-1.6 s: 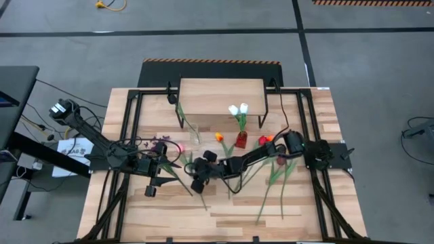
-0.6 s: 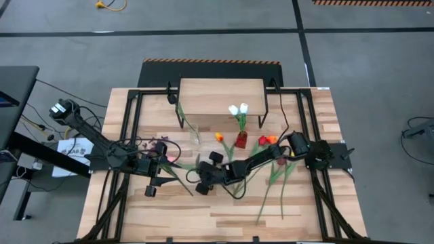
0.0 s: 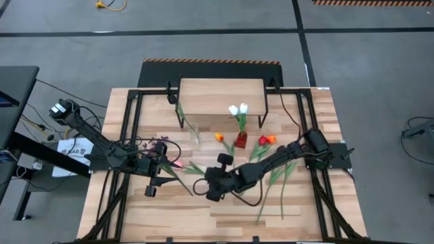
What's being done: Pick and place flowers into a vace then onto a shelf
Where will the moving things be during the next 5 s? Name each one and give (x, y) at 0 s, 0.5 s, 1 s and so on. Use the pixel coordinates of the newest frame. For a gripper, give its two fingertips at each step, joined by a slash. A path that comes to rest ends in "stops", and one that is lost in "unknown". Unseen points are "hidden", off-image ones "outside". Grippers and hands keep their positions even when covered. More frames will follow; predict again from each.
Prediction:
pink tulip: (200, 174) (201, 173) (201, 173) (201, 171) (201, 172) (199, 186) (193, 210) (190, 208) (219, 172) (253, 134) (252, 136)
robot's right gripper: (207, 174)/(207, 173) (204, 175)/(205, 172) (201, 175)/(203, 166) (200, 176)/(202, 169) (201, 172)/(201, 172) (201, 185)/(201, 185) (198, 205)/(198, 205) (199, 201)/(199, 201) (220, 170)/(220, 170) (256, 133)/(256, 133) (240, 114)/(240, 114)

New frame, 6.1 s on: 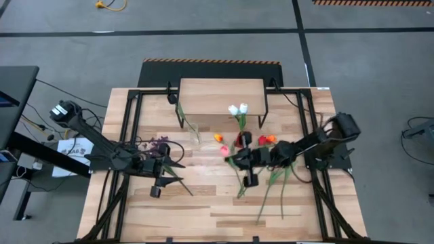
pink tulip: (230, 160) (235, 154) (241, 149) (227, 154) (202, 166) (194, 169) (191, 169) (189, 169) (191, 171) (193, 173) (194, 174)
robot's left gripper: (186, 168)/(184, 178) (194, 171)/(192, 181) (194, 171)/(192, 181) (195, 168)/(194, 178) (195, 169)/(194, 179) (195, 169)/(194, 179) (195, 169)/(194, 177) (195, 171)/(195, 171) (197, 174)/(197, 175) stops
robot's right gripper: (226, 159)/(226, 159) (211, 163)/(211, 163) (231, 149)/(231, 149) (232, 154)/(232, 154) (205, 168)/(205, 168) (196, 171)/(196, 171) (196, 170)/(196, 170) (196, 172)/(196, 170) (192, 176)/(192, 173) stops

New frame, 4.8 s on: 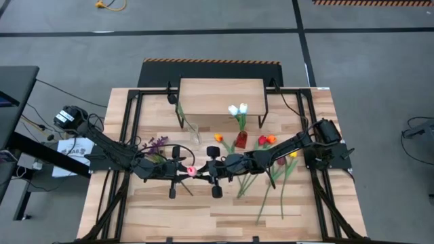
pink tulip: (194, 174) (194, 174) (197, 173) (200, 171) (203, 170) (239, 146) (265, 119) (263, 115) (258, 114) (257, 117) (260, 121)
robot's left gripper: (198, 173)/(198, 174) (198, 174)/(198, 174) (198, 172)/(198, 175) (198, 171)/(198, 179) (191, 171)/(190, 179) stops
robot's right gripper: (193, 177)/(193, 175) (194, 178)/(194, 175) (194, 177)/(194, 176) (195, 174)/(195, 174) (201, 170)/(201, 170) (229, 144)/(229, 144) (252, 118)/(252, 118) (252, 113)/(252, 113) (247, 114)/(248, 113) (245, 119)/(248, 115) (242, 128)/(249, 119)

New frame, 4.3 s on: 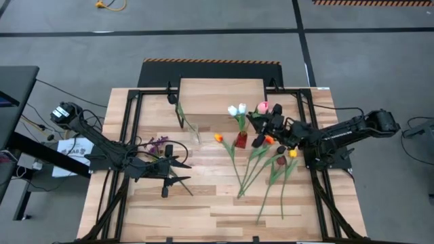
pink tulip: (256, 115) (259, 120) (261, 121) (263, 125) (261, 134) stops
robot's left gripper: (192, 169)/(191, 177) (192, 169)/(191, 177) (192, 169)/(191, 177) (192, 169)/(191, 177) (177, 185)/(174, 194) (159, 200)/(155, 209) (161, 199)/(158, 208) (174, 178)/(173, 186) (178, 175)/(177, 182) (173, 169)/(172, 176) (171, 165)/(170, 171)
robot's right gripper: (246, 115)/(248, 113) (243, 125)/(248, 117) (243, 130)/(249, 120) (248, 134)/(254, 124) (257, 151)/(260, 140) (251, 170)/(253, 158) (244, 185)/(245, 173) (240, 184)/(241, 171) (240, 186)/(241, 172) stops

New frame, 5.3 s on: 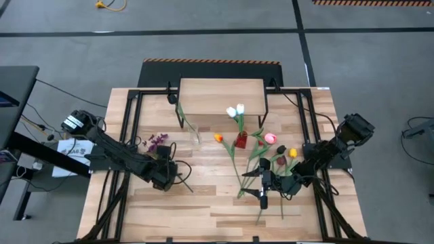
purple flower bunch: (165, 158) (162, 162) (162, 167) (174, 176) (184, 177) (185, 190) (186, 188) (189, 182) (192, 174) (200, 171) (205, 174)
robot's left gripper: (172, 162)/(171, 169) (172, 164)/(170, 170) (173, 172)/(173, 172) (187, 184)/(187, 184) (196, 183)/(196, 184) (195, 201)/(195, 201) (194, 199)/(194, 200) (197, 202)/(197, 202) (200, 189)/(200, 189) (208, 191)/(207, 191) (211, 195)/(211, 195)
robot's right gripper: (241, 189)/(242, 176) (241, 189)/(242, 176) (241, 189)/(242, 176) (241, 189)/(242, 176) (241, 189)/(242, 176) (241, 189)/(242, 176) (241, 189)/(242, 176) (241, 188)/(242, 176) (238, 184)/(240, 173) (231, 185)/(232, 172) (217, 189)/(219, 175)

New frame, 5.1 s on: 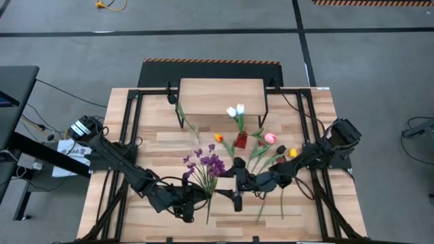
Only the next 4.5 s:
purple flower bunch: (206, 174) (205, 178) (205, 176) (206, 176) (207, 175) (207, 176) (207, 181) (207, 184) stops
robot's right gripper: (214, 190)/(215, 177) (210, 197)/(210, 183) (211, 198)/(210, 183) (211, 196)/(211, 182) (208, 193)/(207, 179) (207, 193)/(205, 180) (205, 188)/(205, 188) stops

